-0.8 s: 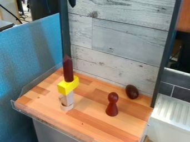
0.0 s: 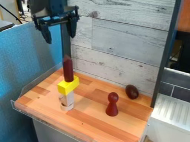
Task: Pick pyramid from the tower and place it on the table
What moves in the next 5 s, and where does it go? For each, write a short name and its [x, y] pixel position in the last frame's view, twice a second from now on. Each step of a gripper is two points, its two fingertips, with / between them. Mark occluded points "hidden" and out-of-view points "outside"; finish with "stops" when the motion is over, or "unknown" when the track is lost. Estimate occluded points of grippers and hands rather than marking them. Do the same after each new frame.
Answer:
dark red pointed cylinder: [68, 69] [68, 69] [68, 69] [68, 69] [68, 69] [69, 68] [74, 67] [86, 59] [93, 63] [98, 67] [100, 69]
black robot gripper: [50, 44]/[72, 38] [53, 52]/[76, 46] [57, 60]/[79, 55] [59, 66]/[81, 62] [60, 68]/[81, 65] [63, 67]/[81, 65] [68, 65]/[81, 63] [80, 57]/[93, 56] [87, 60]/[99, 61] [92, 63]/[104, 65] [94, 65]/[105, 68]

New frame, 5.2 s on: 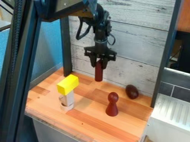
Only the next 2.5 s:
dark red pointed cylinder: [99, 71] [103, 78] [104, 78] [103, 82] [102, 84] [101, 85]
black robot gripper: [94, 67]/[104, 69] [97, 74]/[107, 77] [98, 74]/[108, 77] [97, 78]/[107, 81] [95, 81]/[108, 84] [96, 75]/[111, 79]

